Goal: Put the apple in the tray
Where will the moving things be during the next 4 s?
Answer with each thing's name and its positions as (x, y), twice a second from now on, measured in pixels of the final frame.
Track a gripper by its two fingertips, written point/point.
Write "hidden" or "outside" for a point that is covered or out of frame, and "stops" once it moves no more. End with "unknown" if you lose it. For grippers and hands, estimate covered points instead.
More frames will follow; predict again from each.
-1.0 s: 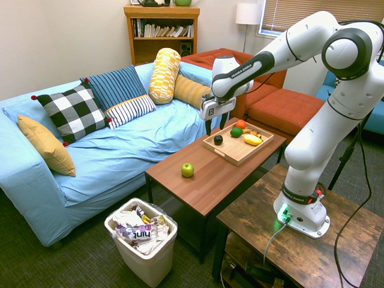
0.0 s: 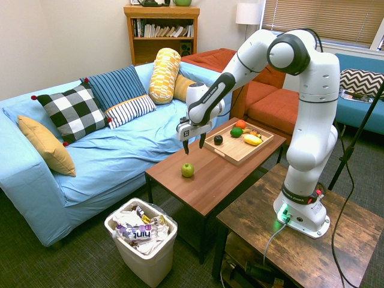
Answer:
green apple: (188, 170) (188, 170) (188, 170) (188, 170) (188, 168) (198, 146) (226, 126) (237, 131) (235, 139)
robot gripper: (187, 154)/(200, 148) (182, 163)/(195, 157) (181, 171)/(194, 165) (182, 173)/(194, 168) (183, 171)/(194, 166) (193, 148)/(204, 145) (221, 128)/(232, 126) (232, 132)/(243, 132) (230, 139)/(241, 140)

